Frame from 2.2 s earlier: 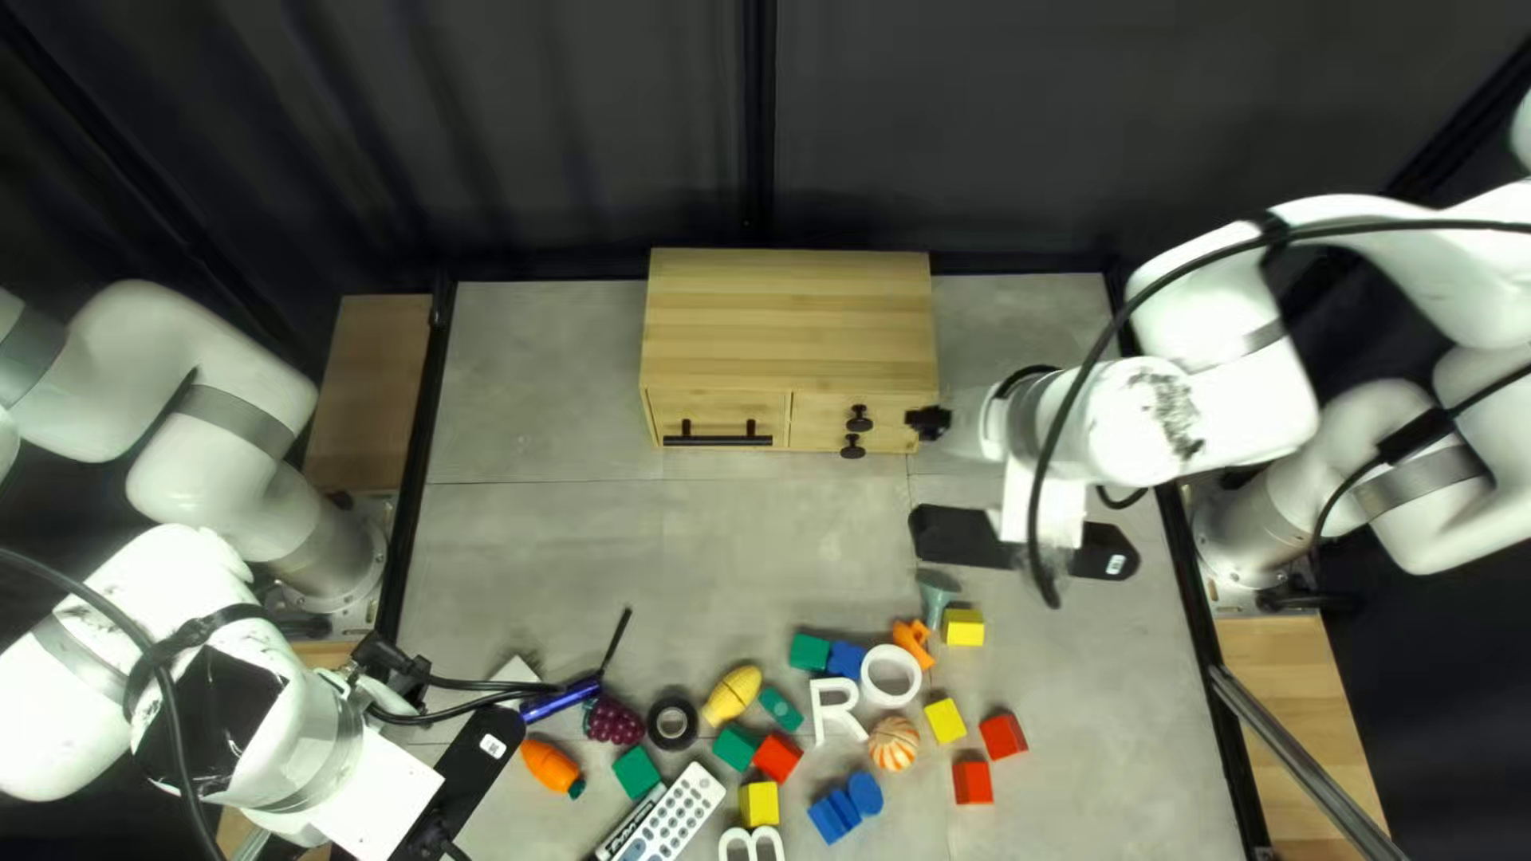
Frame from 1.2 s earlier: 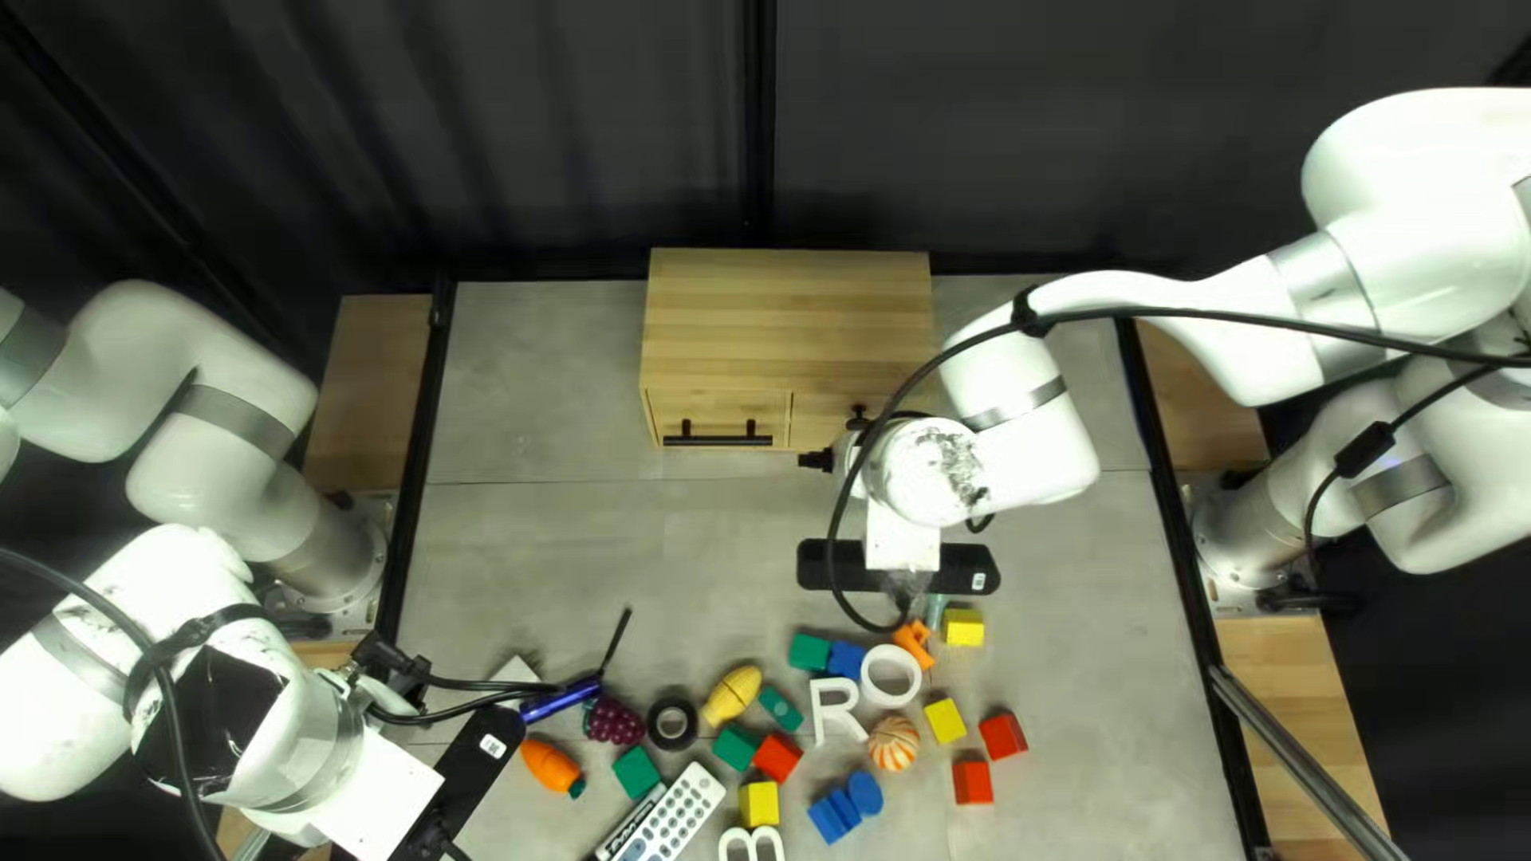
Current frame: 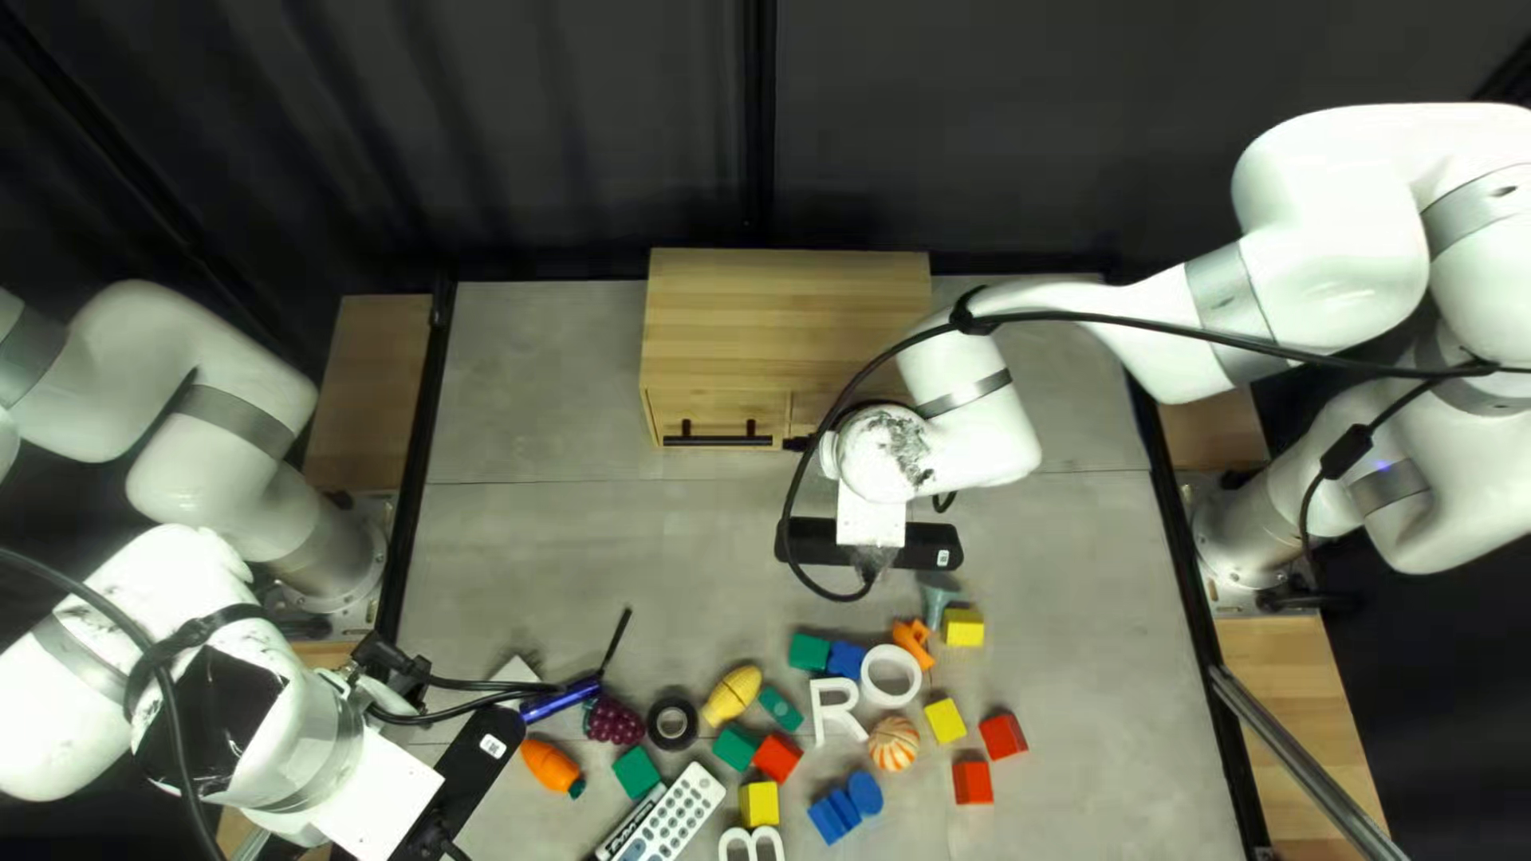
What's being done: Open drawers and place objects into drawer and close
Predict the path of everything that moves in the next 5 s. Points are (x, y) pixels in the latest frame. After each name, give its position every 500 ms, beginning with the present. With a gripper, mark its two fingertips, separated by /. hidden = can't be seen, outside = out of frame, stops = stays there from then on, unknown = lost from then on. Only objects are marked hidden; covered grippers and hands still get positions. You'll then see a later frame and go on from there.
right gripper: (835, 433)/(895, 435) (835, 427)/(892, 430) (837, 423)/(888, 425) (844, 422)/(878, 423) (852, 421)/(868, 421) (852, 425)/(868, 425) (852, 430)/(868, 430) (852, 435)/(868, 435) (852, 440)/(868, 440) (852, 447)/(868, 447) (852, 455)/(868, 455)

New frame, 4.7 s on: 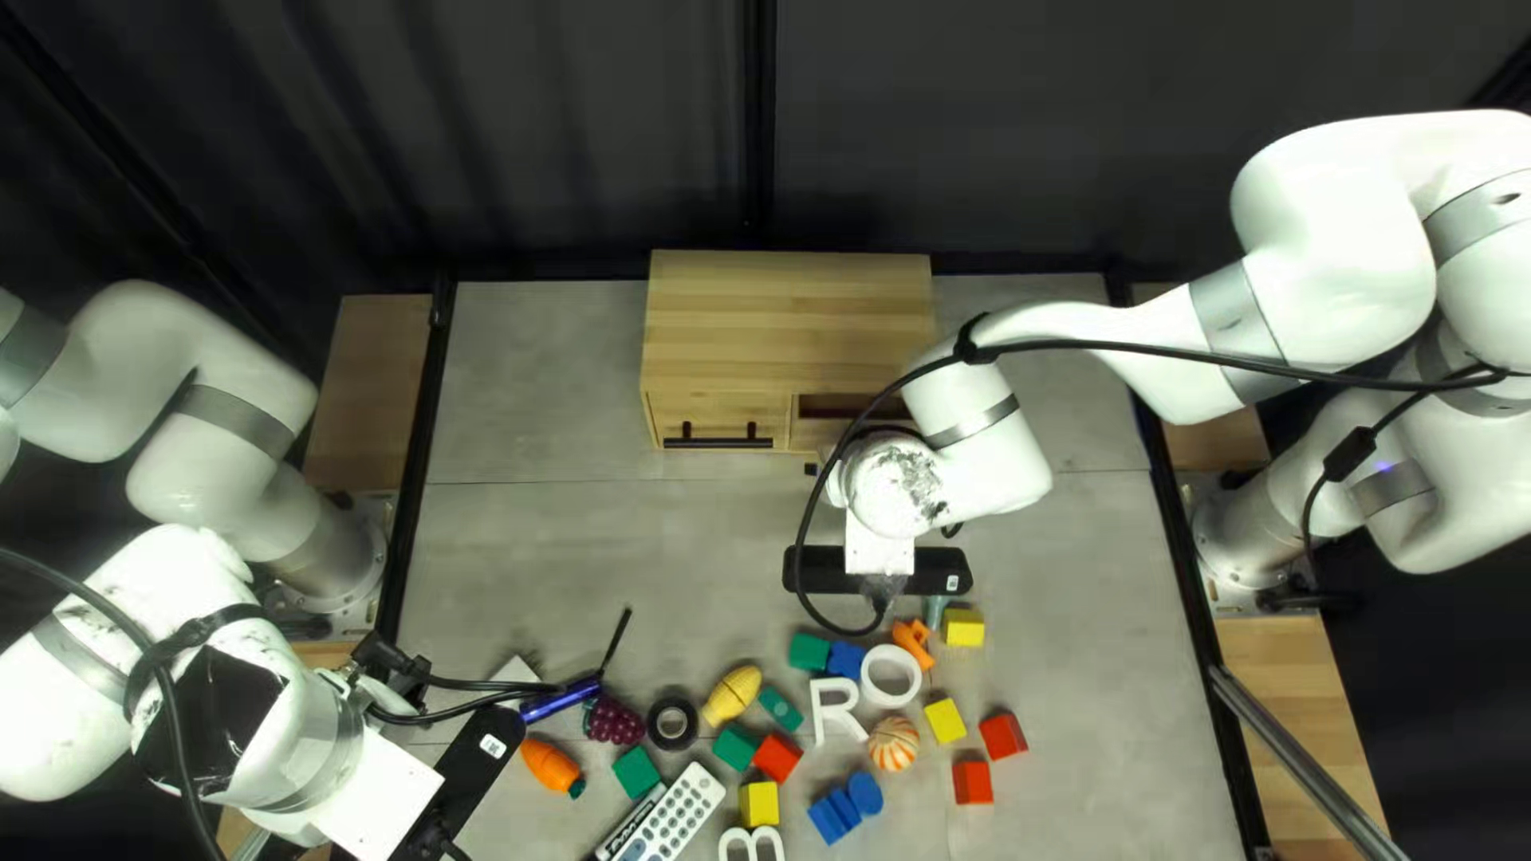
wooden drawer with black knob: (861, 428) (861, 431) (861, 436) (861, 442) (861, 446) (860, 449) (859, 452) (859, 457) (858, 462) stops
right gripper: (852, 450)/(868, 450) (852, 460)/(868, 460) (854, 470)/(871, 470) (852, 483)/(869, 483) (851, 494)/(868, 494) (850, 501)/(867, 501) (849, 508)/(866, 508) (848, 517)/(865, 517) (846, 527)/(864, 527) (832, 538)/(864, 536) (820, 543)/(878, 538)

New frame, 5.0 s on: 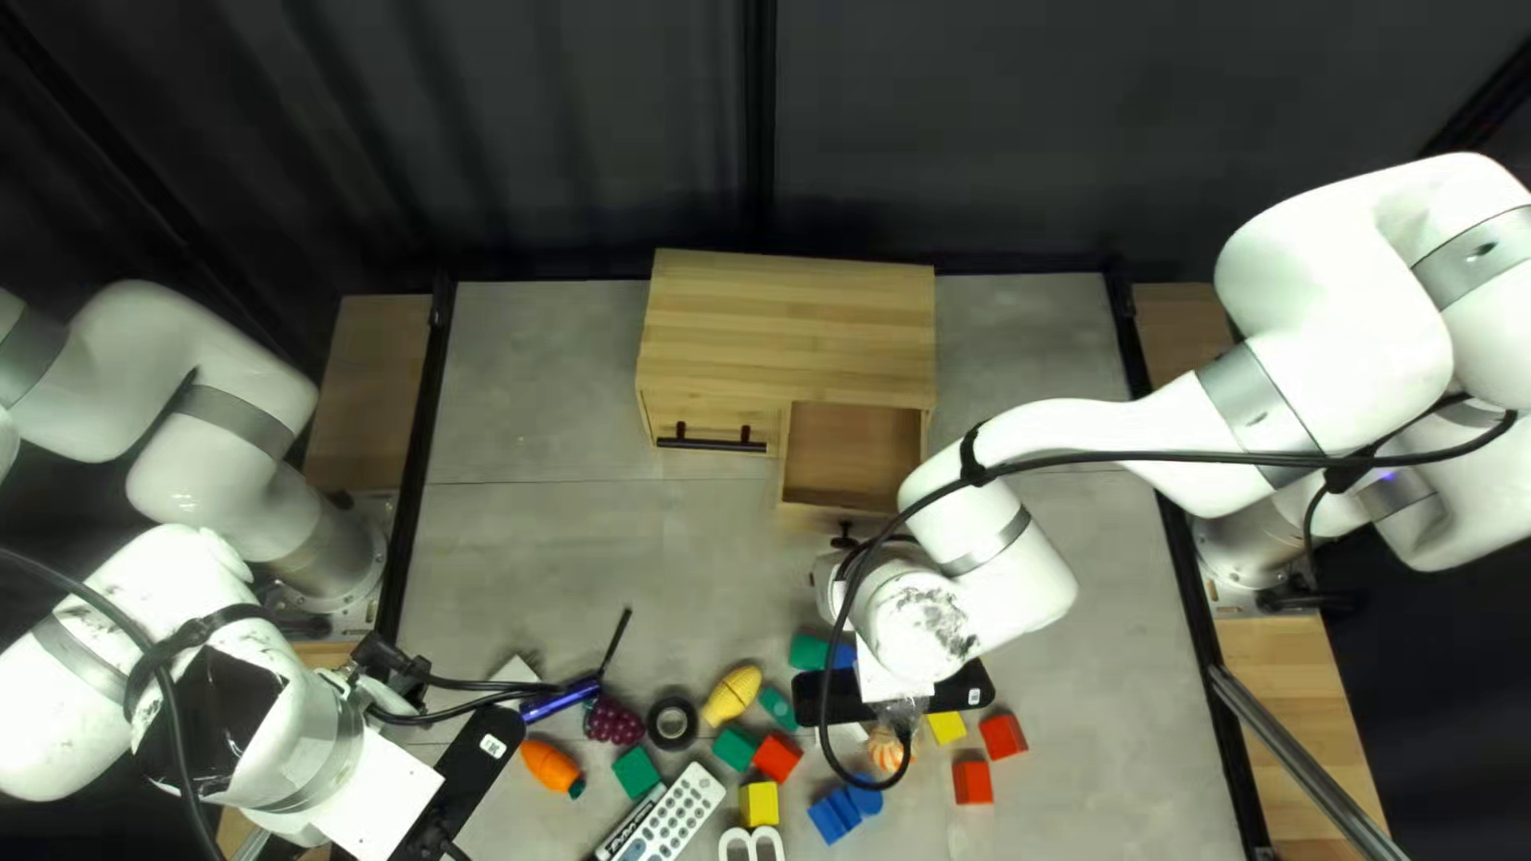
right gripper: (820, 543)/(878, 538) (818, 538)/(878, 533) (823, 466)/(885, 471) (818, 425)/(876, 448) (829, 417)/(873, 456) (846, 421)/(871, 473) (850, 422)/(868, 476) (859, 436)/(866, 490) (885, 480)/(868, 532) (879, 502)/(858, 553) (867, 509)/(850, 559)

